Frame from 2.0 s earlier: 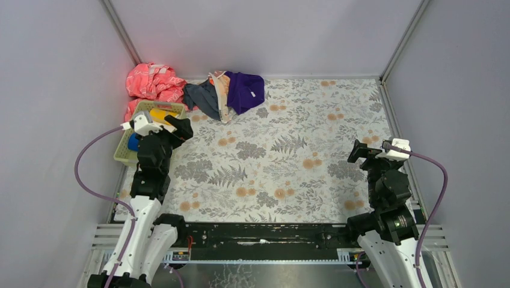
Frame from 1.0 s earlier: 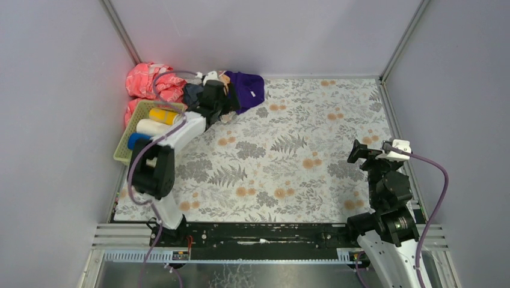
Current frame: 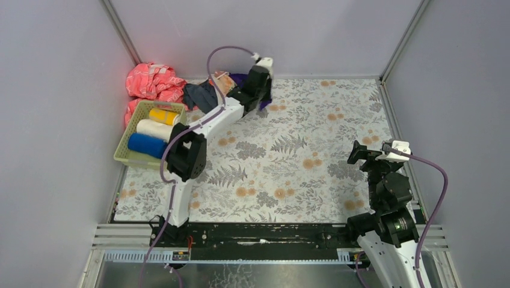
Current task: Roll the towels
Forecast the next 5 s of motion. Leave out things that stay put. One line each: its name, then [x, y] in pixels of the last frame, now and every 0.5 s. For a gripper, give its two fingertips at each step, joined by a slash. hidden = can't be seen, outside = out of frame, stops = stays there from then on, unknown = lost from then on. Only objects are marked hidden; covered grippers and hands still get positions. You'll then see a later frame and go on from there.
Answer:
purple towel: [250, 91] [298, 131] [274, 158] [265, 172] [267, 172] [273, 171] [273, 171] [273, 171] [273, 171] [273, 171] [272, 165]
cream towel with printed letters: [226, 91] hidden [249, 110] stops
robot's left gripper: [266, 91]/[267, 91] [313, 99]/[314, 100] [246, 146]/[250, 148] [219, 156]/[231, 155] [231, 165]/[245, 164] [235, 171]/[250, 172] [249, 176]/[258, 178] [253, 177]/[261, 177] [252, 180]/[258, 181] [253, 178]/[260, 178] [254, 174]/[255, 174]
robot's right gripper: [356, 140]/[384, 144] [358, 141]/[385, 144] [329, 135]/[354, 132] [295, 142]/[312, 141] [270, 141]/[284, 139] [304, 141]/[320, 143] [293, 143]/[310, 140] [299, 147]/[316, 144] stops

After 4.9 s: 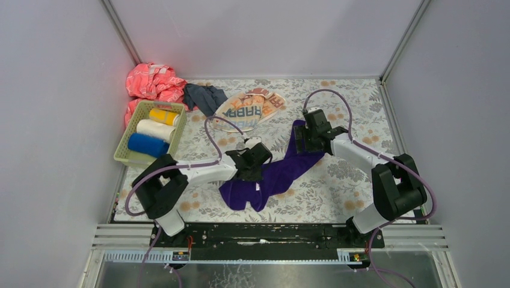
purple towel: [273, 170] [266, 142] [249, 154] [246, 154] [247, 147] [247, 140] [246, 127] [266, 144] [267, 145] [267, 145] [272, 145]
robot's left gripper: [255, 176]/[256, 176] [224, 124]/[225, 124] [225, 144]/[226, 144] [220, 151]/[221, 150] [217, 153]/[218, 152] [215, 153]/[216, 153] [202, 129]/[205, 127] [196, 171]/[207, 162] [196, 151]/[211, 142] [190, 143]/[205, 137] [190, 146]/[205, 141]
robot's right gripper: [299, 148]/[317, 145] [298, 143]/[317, 141] [282, 148]/[297, 145] [278, 143]/[292, 139] [277, 135]/[284, 129] [283, 132]/[283, 132] [302, 93]/[302, 93] [311, 155]/[319, 152] [300, 152]/[310, 150] [304, 159]/[315, 160] [327, 153]/[337, 159]

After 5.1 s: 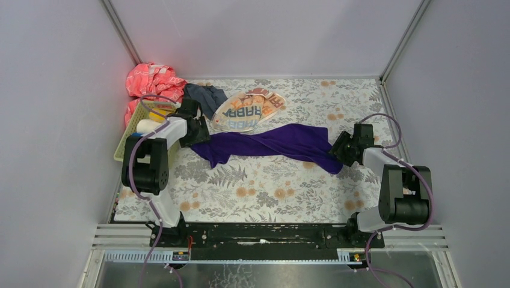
purple towel: [273, 145] [274, 145] [277, 152] [272, 155] [272, 155] [272, 155] [266, 147] [269, 157] [271, 161] stops
robot's left gripper: [190, 146]/[205, 141] [203, 136]/[204, 136] [198, 165]/[206, 161] [202, 151]/[213, 147] [221, 150]/[231, 151] [228, 150]/[229, 150] [230, 110]/[231, 110] [235, 166]/[238, 167] [228, 165]/[240, 164] [249, 152]/[257, 152] [251, 158]/[253, 158]
robot's right gripper: [328, 153]/[337, 159] [327, 152]/[336, 158] [329, 155]/[339, 161] [326, 155]/[335, 160] [312, 152]/[323, 154] [307, 154]/[318, 155] [308, 151]/[320, 153] [309, 145]/[321, 146] [302, 153]/[314, 154] [300, 155]/[311, 155] [299, 156]/[310, 157]

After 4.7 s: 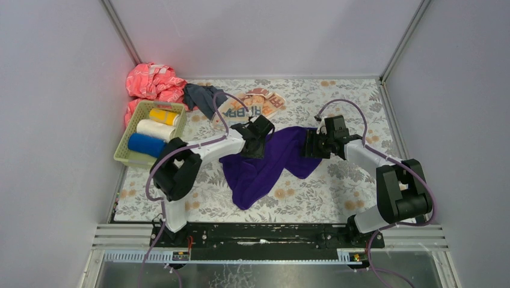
robot's left gripper: [249, 155]/[257, 156] [249, 159]/[250, 159] [216, 167]/[217, 167] [195, 170]/[195, 170] [179, 171]/[184, 165] [197, 159]/[204, 154] [196, 156]/[203, 151] [204, 144]/[208, 141] [197, 157]/[199, 155] [190, 150]/[196, 146] [193, 152]/[200, 150]
robot's right gripper: [300, 155]/[311, 156] [300, 157]/[311, 158] [303, 156]/[316, 158] [336, 154]/[349, 163] [330, 148]/[345, 156] [309, 128]/[323, 132] [327, 125]/[340, 133] [334, 122]/[347, 130] [335, 122]/[348, 131] [330, 128]/[344, 136] [327, 128]/[342, 134]

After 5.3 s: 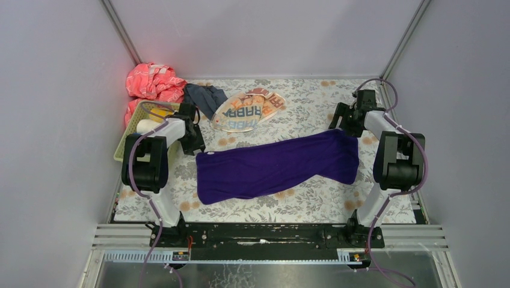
robot's left gripper: [193, 154]/[201, 151] [194, 152]/[202, 149] [189, 150]/[197, 149] [194, 152]/[201, 154] [195, 152]/[200, 153] [198, 153]/[201, 154] [198, 152]/[198, 152] [192, 139]/[193, 139] stops
robot's right gripper: [329, 128]/[345, 134] [333, 124]/[350, 130] [332, 124]/[348, 130] [331, 124]/[348, 130] [331, 124]/[347, 129] [330, 123]/[347, 129] [335, 121]/[352, 125] [344, 129]/[357, 129] [341, 128]/[350, 127] [340, 128]/[346, 127] [344, 127]/[344, 127]

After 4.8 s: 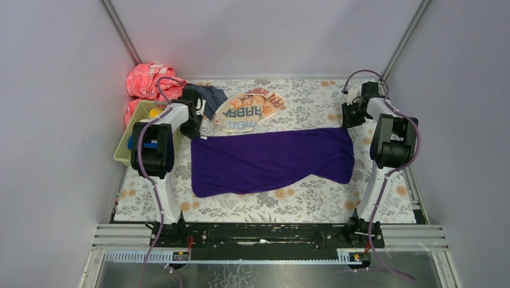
purple towel: [270, 161] [270, 151] [269, 104] [273, 133] [276, 136] [278, 139] [278, 139] [278, 141] [278, 144] [278, 151] [278, 154]
robot's left gripper: [190, 138]/[191, 138] [187, 122]/[188, 122] [165, 89]/[166, 89] [161, 100]/[162, 100] [194, 121]/[195, 121] [199, 110]/[199, 110] [193, 109]/[194, 109] [193, 108]/[193, 108] [192, 115]/[193, 115] [192, 132]/[193, 132] [193, 150]/[194, 150]
robot's right gripper: [342, 128]/[345, 127] [355, 113]/[355, 113] [385, 84]/[385, 84] [393, 99]/[393, 99] [366, 123]/[366, 123] [361, 112]/[361, 112] [358, 106]/[358, 106] [361, 113]/[361, 113] [367, 119]/[367, 119] [371, 139]/[371, 139] [371, 152]/[371, 152]

